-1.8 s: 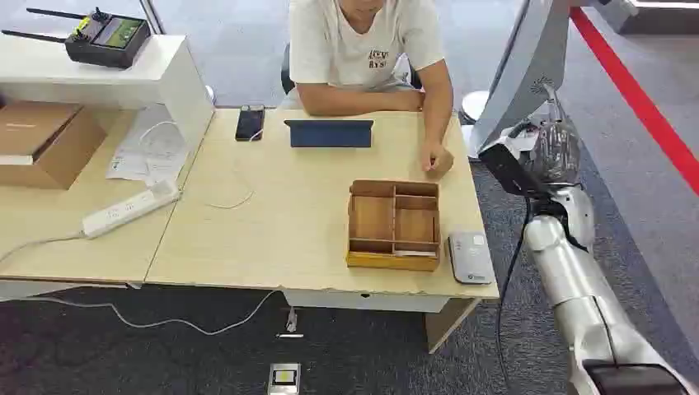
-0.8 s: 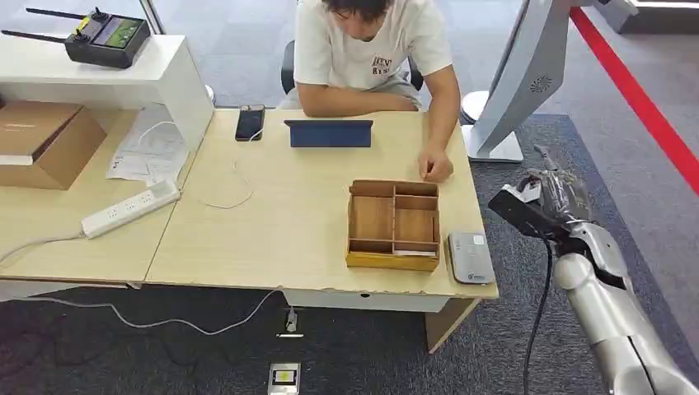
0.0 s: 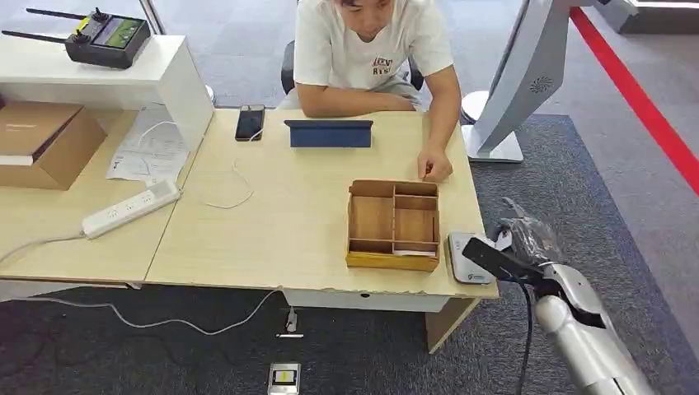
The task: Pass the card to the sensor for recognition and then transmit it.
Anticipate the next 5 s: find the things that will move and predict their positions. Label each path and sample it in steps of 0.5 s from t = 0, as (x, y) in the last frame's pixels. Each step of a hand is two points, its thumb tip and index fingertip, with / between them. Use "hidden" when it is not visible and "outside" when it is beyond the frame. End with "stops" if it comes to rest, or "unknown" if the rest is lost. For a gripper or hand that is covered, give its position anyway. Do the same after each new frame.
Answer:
white card: (503, 241) (490, 253) (484, 255) (481, 260) (478, 261) (481, 201) (484, 142) (477, 97) (455, 76) (437, 125) (430, 139)
robot hand: (501, 239)/(496, 235) (487, 252)/(482, 249) (481, 255)/(475, 252) (476, 261)/(471, 258) (474, 262)/(469, 259) (477, 201)/(471, 198) (481, 141)/(474, 137) (474, 98)/(467, 93) (453, 80)/(446, 75) (436, 87)/(438, 39) (405, 137)/(427, 92)
human hand on the right: (421, 176)/(426, 179) (419, 176)/(425, 179) (419, 176)/(425, 179) (419, 176)/(425, 179) (419, 176)/(425, 179) (435, 149)/(443, 146) (450, 123)/(462, 113) (455, 98)/(468, 89) (444, 77)/(455, 80) (437, 118)/(444, 123) (431, 136)/(438, 143)

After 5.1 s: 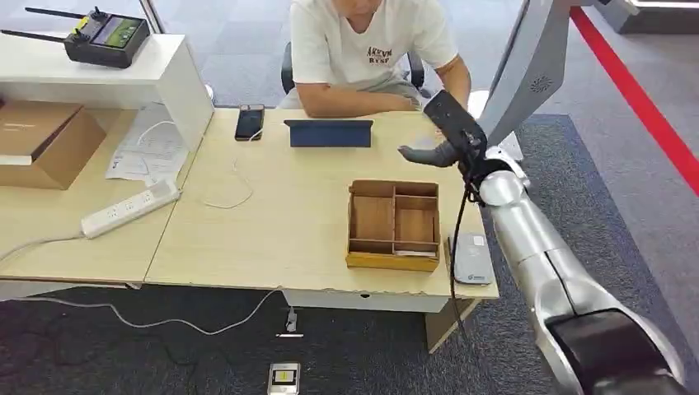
orange printed card: (415, 253) (415, 253) hidden hidden (415, 253) (415, 253) (415, 253) (414, 253) (413, 251) (412, 250) (414, 212)
robot hand: (399, 150)/(425, 107) (400, 213)/(422, 158) (400, 242)/(418, 183) (399, 250)/(415, 192) (402, 264)/(405, 206) (408, 271)/(407, 207) (412, 273)/(409, 212) (415, 270)/(411, 224) (417, 261)/(415, 245) (413, 259)/(410, 245) (415, 219)/(411, 206)
human hand on the right: (430, 137)/(437, 145) (428, 160)/(435, 165) (427, 170)/(433, 174) (428, 171)/(433, 176) (428, 171)/(433, 176) (428, 171)/(433, 176) (428, 171)/(433, 176) (428, 171)/(433, 176) (428, 171)/(433, 176) (428, 172)/(433, 176) (424, 153)/(430, 158)

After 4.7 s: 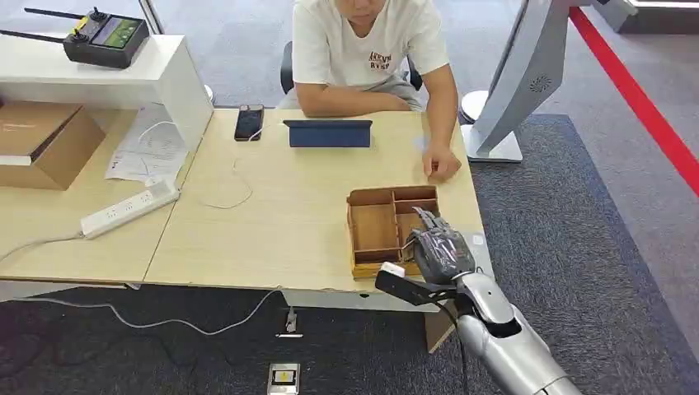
white card: (425, 143) hidden hidden hidden hidden hidden (408, 130) (398, 125) stops
orange printed card: (412, 250) (416, 187) (420, 123) (411, 97) hidden (427, 147) (427, 149) (408, 136) (396, 115) (387, 93) (378, 72)
robot hand: (411, 259)/(407, 245) (418, 192)/(414, 180) (425, 126)/(420, 115) (413, 99)/(404, 92) (407, 109)/(398, 74) (421, 116)/(423, 28) (603, 135)/(644, 143) outside outside outside outside
human hand on the left: (406, 104)/(415, 110) (406, 104)/(415, 110) (406, 104)/(415, 110) (406, 104)/(415, 110) (406, 104)/(415, 110) (406, 104)/(417, 111) (416, 113)/(417, 126) (405, 112)/(407, 125) (394, 99)/(397, 106) (384, 83)/(389, 82) (374, 67)/(380, 59)
human hand on the right: (428, 172)/(433, 177) (421, 141)/(428, 146) (414, 109)/(423, 115) (403, 100)/(414, 108) (404, 122)/(413, 128) (421, 137)/(433, 145) (413, 157)/(433, 159) (425, 181)/(437, 194) (430, 188)/(439, 202) (433, 189)/(439, 201) (436, 191)/(440, 201)

